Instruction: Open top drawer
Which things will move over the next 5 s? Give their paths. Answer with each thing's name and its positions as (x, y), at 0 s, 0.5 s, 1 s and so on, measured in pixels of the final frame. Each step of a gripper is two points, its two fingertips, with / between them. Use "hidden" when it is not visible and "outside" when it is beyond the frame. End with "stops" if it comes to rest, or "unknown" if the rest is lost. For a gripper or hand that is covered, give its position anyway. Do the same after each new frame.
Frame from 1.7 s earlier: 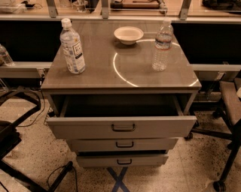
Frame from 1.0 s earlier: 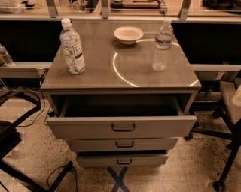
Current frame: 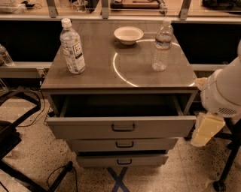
grey drawer with black handle: (122, 109) (122, 109) (122, 109) (122, 109) (122, 109) (122, 109) (122, 109) (122, 109) (122, 111) (122, 118) (122, 118)
white gripper with yellow fingers: (195, 81)/(197, 144) (180, 98)/(185, 159) (164, 108)/(171, 167) (148, 115)/(156, 171) (133, 122)/(141, 176) (128, 124)/(136, 176) (123, 122)/(131, 174) (118, 130)/(126, 172) (120, 137)/(122, 157) (119, 149)/(121, 156) (119, 148)/(121, 155)

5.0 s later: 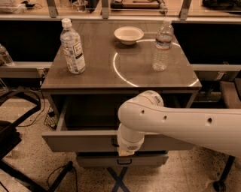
grey drawer with black handle: (122, 118) (123, 121) (123, 124) (123, 126) (122, 124) (122, 125) stops
white gripper with yellow fingers: (119, 148)/(121, 155) (121, 151)/(123, 158) (123, 154)/(125, 161) (125, 156)/(126, 163) (124, 155)/(126, 162) (135, 139)/(138, 146) (142, 129)/(144, 136) (145, 125)/(147, 131) (144, 124)/(146, 131) (143, 127)/(146, 132) (145, 134)/(147, 140)

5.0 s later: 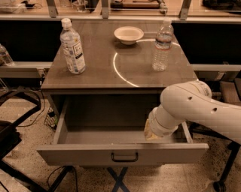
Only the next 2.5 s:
grey drawer with black handle: (123, 127) (123, 131) (123, 135) (123, 138) (123, 138) (123, 143)
white gripper with yellow fingers: (145, 134)/(147, 140) (146, 142)/(149, 148) (146, 145)/(149, 151) (146, 145)/(149, 151) (146, 144)/(149, 152) (144, 128)/(156, 166)

